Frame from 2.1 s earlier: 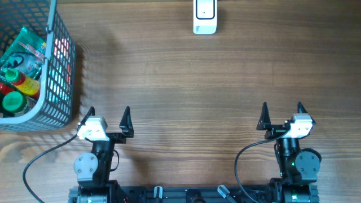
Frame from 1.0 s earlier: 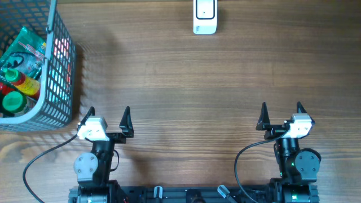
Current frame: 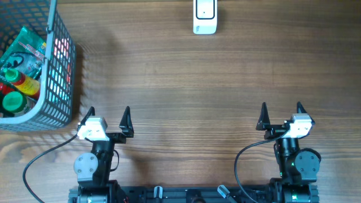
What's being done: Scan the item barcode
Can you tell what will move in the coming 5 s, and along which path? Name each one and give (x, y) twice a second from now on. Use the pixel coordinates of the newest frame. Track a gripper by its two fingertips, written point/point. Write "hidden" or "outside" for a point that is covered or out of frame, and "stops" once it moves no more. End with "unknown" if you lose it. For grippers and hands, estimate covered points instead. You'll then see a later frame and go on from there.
red sauce bottle with yellow label: (25, 84) (25, 84) (25, 84) (25, 84) hidden (25, 84) (25, 84) (25, 84) (25, 84) (25, 84) (19, 72)
robot's left gripper: (97, 108)/(126, 108) (107, 104)/(135, 110) (89, 85)/(121, 87) (95, 65)/(126, 65) (21, 37)/(42, 6) (5, 71)/(10, 37) outside/(13, 49) outside/(18, 62) (14, 84)/(27, 66) (22, 84)/(28, 76) (11, 77)/(17, 68)

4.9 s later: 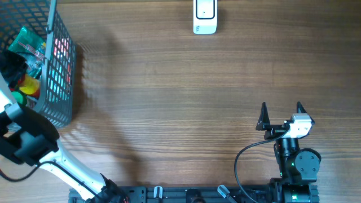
red sauce bottle with yellow label: (25, 83) (1, 42) (116, 33) (215, 87) (250, 101) (255, 101) (256, 101) (254, 103) (241, 109) (207, 98) (177, 91)
robot's left gripper: (19, 83)/(26, 74) outside (104, 26)/(113, 18) (178, 58)/(185, 57) (193, 52)/(203, 51) (220, 62)/(249, 57) (240, 93)/(267, 89) (243, 96)/(267, 89) (242, 105)/(250, 103) (196, 89)/(202, 87) (161, 90)/(184, 83)

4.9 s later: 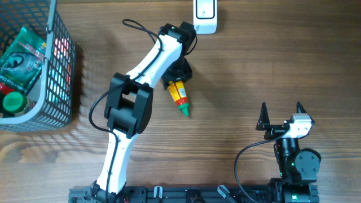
small jar with green lid: (18, 104) (18, 104) (18, 104) (18, 104) (18, 104) (18, 104) (18, 104) (19, 103) hidden hidden (148, 59)
green 3M gloves package: (19, 65) (19, 65) (19, 65) (19, 65) (19, 65) (19, 65) (19, 65) (20, 66) (22, 73) (23, 78) (23, 78)
robot's left gripper: (168, 88)/(184, 82) (148, 78)/(174, 71) (23, 52)/(44, 16) outside (10, 106)/(22, 79) (15, 119)/(25, 92) (16, 117)/(24, 96) (18, 113)/(23, 99) outside (24, 41)/(29, 25) (136, 59)/(150, 51)

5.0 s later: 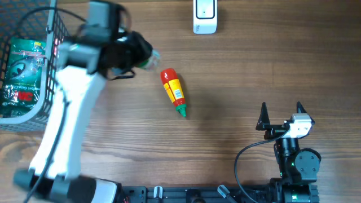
small jar with green lid: (148, 59) (154, 86) (158, 92) stops
green 3M gloves package: (23, 78) (23, 78) (23, 78) (23, 78) (23, 78) (23, 78) (23, 78) (23, 78) (24, 79) (26, 84) (26, 86)
robot's left gripper: (136, 59)/(150, 51) (146, 85)/(156, 75) (151, 101)/(167, 82) (133, 62)/(157, 41) (17, 57)/(28, 17) (9, 104)/(9, 70) (33, 108)/(35, 81) (56, 111)/(56, 85) (58, 95)/(58, 95) (30, 94)/(30, 94) (10, 103)/(5, 71)

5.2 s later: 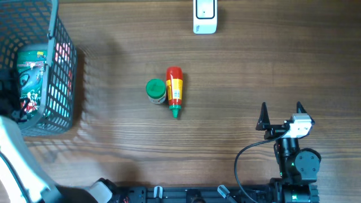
red sauce bottle with yellow label: (175, 91) (175, 91) (175, 91) (175, 91) (175, 91) (175, 91) (175, 91) (177, 91) (182, 91) stops
small jar with green lid: (156, 91) (156, 91) (156, 91) (156, 91) (156, 91) (156, 91) (156, 91) (159, 90) (162, 88) (165, 88) (165, 90)
small light teal packet: hidden hidden hidden hidden hidden (38, 28) (133, 54) (144, 79) (140, 98) (138, 110) (138, 110)
robot's left gripper: (20, 107)/(16, 75) (46, 114)/(43, 86) (65, 114)/(66, 90) (63, 99)/(63, 98) (5, 93)/(5, 92) (55, 39)/(55, 38) (148, 70)/(149, 69) (137, 94)/(137, 94) (143, 117)/(149, 108) (130, 88)/(146, 65) (56, 49)/(78, 20)

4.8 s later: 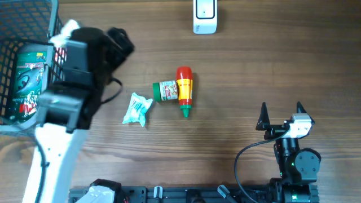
green 3M gloves package: (26, 87) (26, 87) (26, 87) (26, 87) (26, 87) (26, 87) (27, 86) (17, 70) (64, 52) (125, 33) (228, 51)
robot's left gripper: (99, 57)/(122, 34) outside/(11, 37) (3, 106)/(0, 74) (4, 101)/(17, 76) (21, 90)/(46, 76) (33, 93)/(58, 83) (43, 90)/(43, 90) (22, 76)/(22, 76) outside (129, 7)/(129, 7) (227, 56)/(227, 56)

